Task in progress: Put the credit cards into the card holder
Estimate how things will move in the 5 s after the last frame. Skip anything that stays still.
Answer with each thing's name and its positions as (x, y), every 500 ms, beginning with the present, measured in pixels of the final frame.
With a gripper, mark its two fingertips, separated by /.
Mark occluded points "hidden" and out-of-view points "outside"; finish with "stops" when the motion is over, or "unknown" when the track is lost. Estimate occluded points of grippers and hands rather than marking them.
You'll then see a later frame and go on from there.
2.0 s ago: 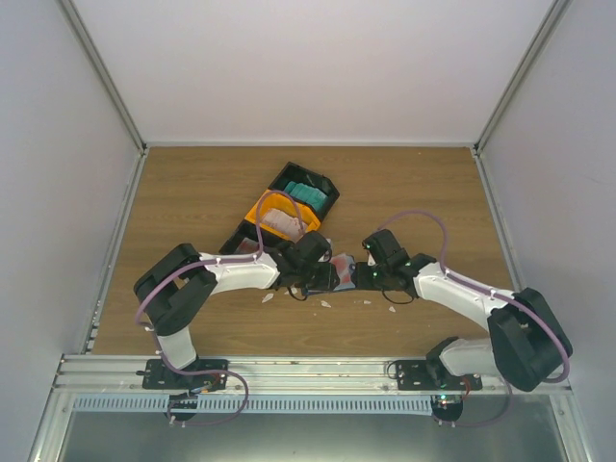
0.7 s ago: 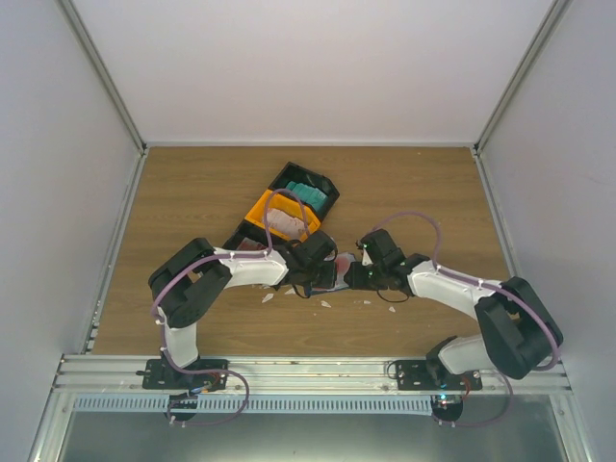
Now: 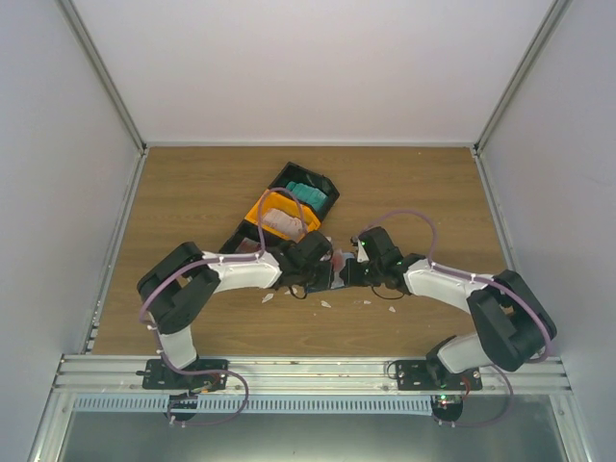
red and white card: (257, 251) (262, 256) (266, 259) (266, 260) (266, 260) (266, 260) (266, 260) hidden (263, 264) stops
robot's left gripper: (328, 278)/(334, 278) (306, 243)/(329, 246) (271, 231)/(303, 233) (259, 232)/(291, 232) (266, 239)/(296, 242) (280, 258)/(301, 262) (275, 264)/(292, 267) (273, 270)/(285, 272) (269, 253)/(291, 258) (269, 263)/(291, 270) (273, 266)/(287, 270)
robot's right gripper: (342, 274)/(342, 274) (350, 273)/(350, 273) (345, 276)/(352, 275) (325, 274)/(339, 272) (328, 267)/(345, 265) (347, 261)/(366, 263) (350, 269)/(364, 271) (352, 261)/(366, 263) (348, 257)/(362, 259) stops

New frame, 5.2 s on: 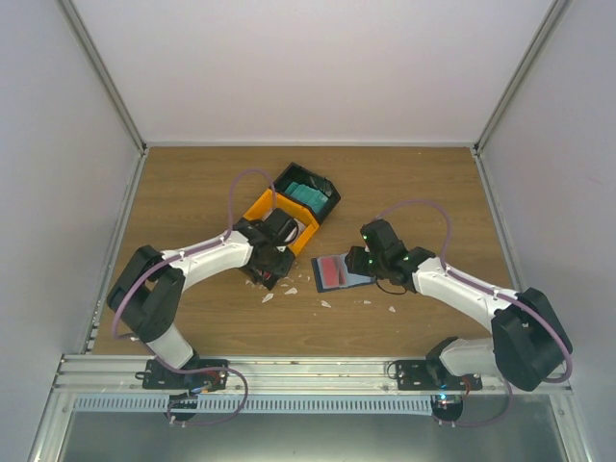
red and white card: (262, 265) (262, 265) (262, 265) (274, 250) (295, 225) (320, 224) (323, 228) (356, 231) (358, 261) (351, 270) (343, 268)
robot's left gripper: (274, 264)/(287, 268) (275, 264)/(284, 267) (277, 263)/(279, 264) (270, 255)/(271, 255) (291, 219)/(292, 220) (311, 218)/(311, 218) (307, 219)/(314, 221) (296, 262)/(316, 263) (288, 271)/(311, 273) (281, 265)/(305, 266) (296, 270)/(314, 271)
robot's right gripper: (346, 259)/(361, 261) (346, 259)/(360, 261) (346, 259)/(360, 261) (345, 255)/(360, 258) (326, 235)/(341, 231) (324, 225)/(328, 221) (326, 225)/(326, 224) (358, 228)/(358, 228) (359, 259)/(359, 259) (351, 268)/(351, 268) (346, 267)/(346, 267)

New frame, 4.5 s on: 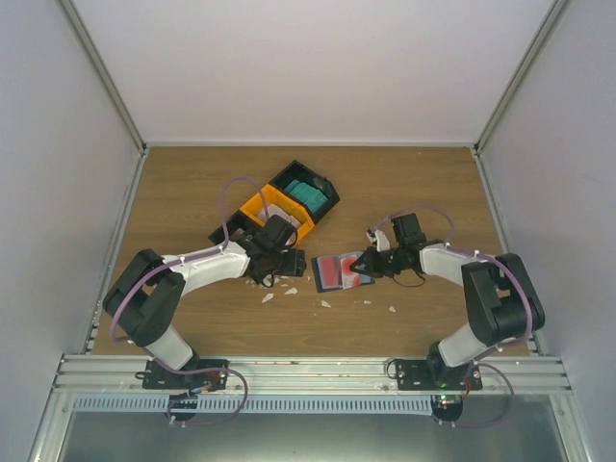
blue card holder: (343, 271) (337, 269) (330, 266) (329, 264) (328, 263) (328, 263) (327, 264) (326, 264) (327, 266) stops
red and white card: (328, 272) (322, 270) (315, 267) (313, 267) (313, 268) hidden hidden hidden hidden hidden hidden
red and white card: (350, 270) (342, 267) (334, 264) (326, 263) (321, 262) (321, 264) (320, 265) (318, 265) (316, 266) (317, 266) (321, 266)
robot's left gripper: (281, 265)/(305, 266) (297, 271)/(314, 272) (299, 273)/(310, 274) (298, 272)/(308, 273) (298, 273)/(306, 274) (297, 272)/(303, 273) (293, 265)/(299, 266) (293, 265)/(300, 266) (295, 265)/(301, 265) (297, 265)/(302, 266) (304, 267)/(310, 268)
robot's right gripper: (351, 268)/(351, 268) (346, 267)/(346, 267) (335, 263)/(335, 263) (329, 257)/(329, 257) (319, 258)/(319, 258) (320, 259)/(320, 259) (320, 262)/(320, 262) (317, 261)/(318, 261) (314, 263)/(315, 263) (314, 262)/(316, 263) (325, 259)/(336, 258)

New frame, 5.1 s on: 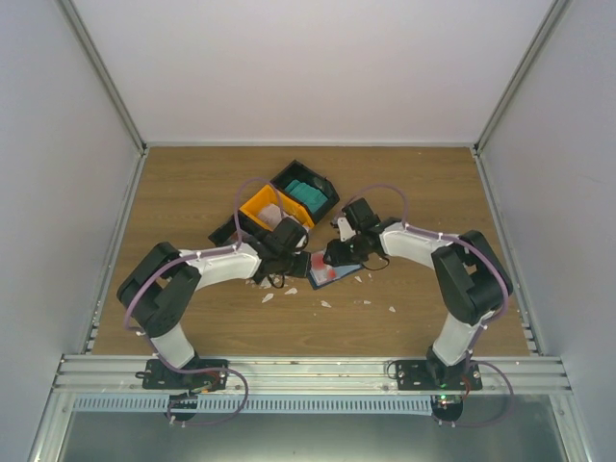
red and white card: (322, 267) (321, 268) (321, 268) (319, 268) (317, 267) (314, 266) stops
robot's left gripper: (303, 266)/(311, 267) (300, 270)/(309, 270) (299, 269)/(309, 270) (288, 242)/(311, 246) (271, 230)/(298, 239) (278, 226)/(305, 235) (287, 214)/(301, 219) (279, 213)/(293, 219) (281, 220)/(290, 224) stops
robot's right gripper: (324, 261)/(335, 260) (313, 266)/(326, 263) (314, 265)/(328, 261) (348, 253)/(372, 253) (346, 262)/(361, 263) (343, 267)/(353, 267) (348, 259)/(364, 259) stops

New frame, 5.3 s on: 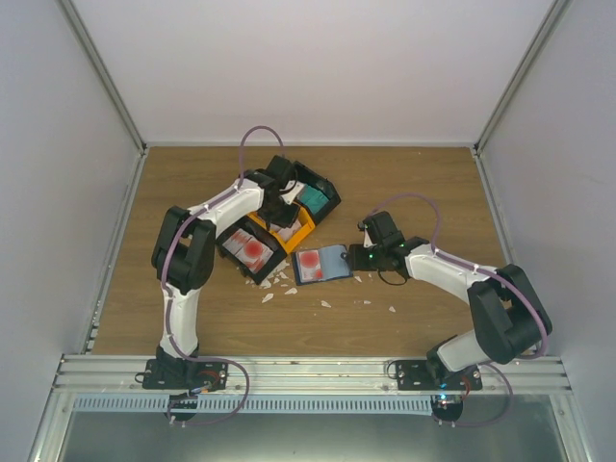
pale patterned card: (284, 226) (285, 227) (286, 228) hidden hidden hidden hidden (288, 228) (289, 226) (287, 227) (297, 253)
robot's left gripper: (288, 223)/(292, 224) (295, 228)/(300, 230) (294, 229)/(303, 232) (292, 231)/(303, 236) (294, 235)/(303, 240) (294, 236)/(301, 240) (294, 235)/(300, 239) (295, 235)/(299, 237) (292, 228)/(293, 228) (285, 220)/(286, 220) (295, 254)/(296, 254)

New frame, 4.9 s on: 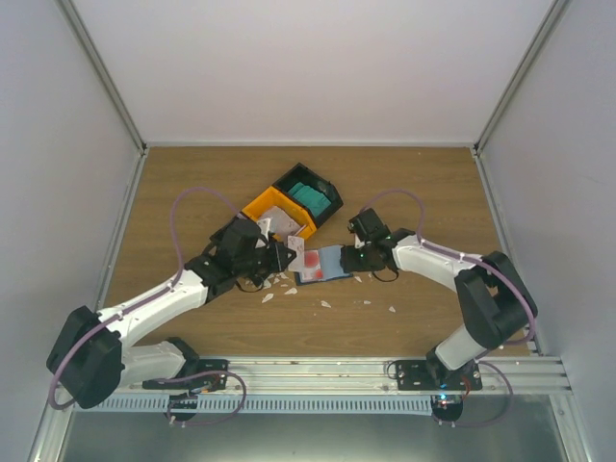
pale patterned card: (295, 253) (303, 253) (311, 264) (322, 261) (321, 261) (321, 260) (321, 260) (324, 262) stops
robot's left gripper: (294, 254)/(295, 254) (300, 254)/(302, 254) (309, 264)/(310, 264) (322, 260)/(324, 260) (322, 259)/(323, 259) (320, 257)/(321, 257) (323, 258)/(324, 258) (323, 263)/(324, 262) (323, 263)/(326, 262) (320, 264)/(328, 262) (314, 266)/(326, 265)
robot's right gripper: (341, 264)/(360, 262) (340, 273)/(355, 270) (351, 282)/(363, 282) (346, 268)/(367, 268) stops

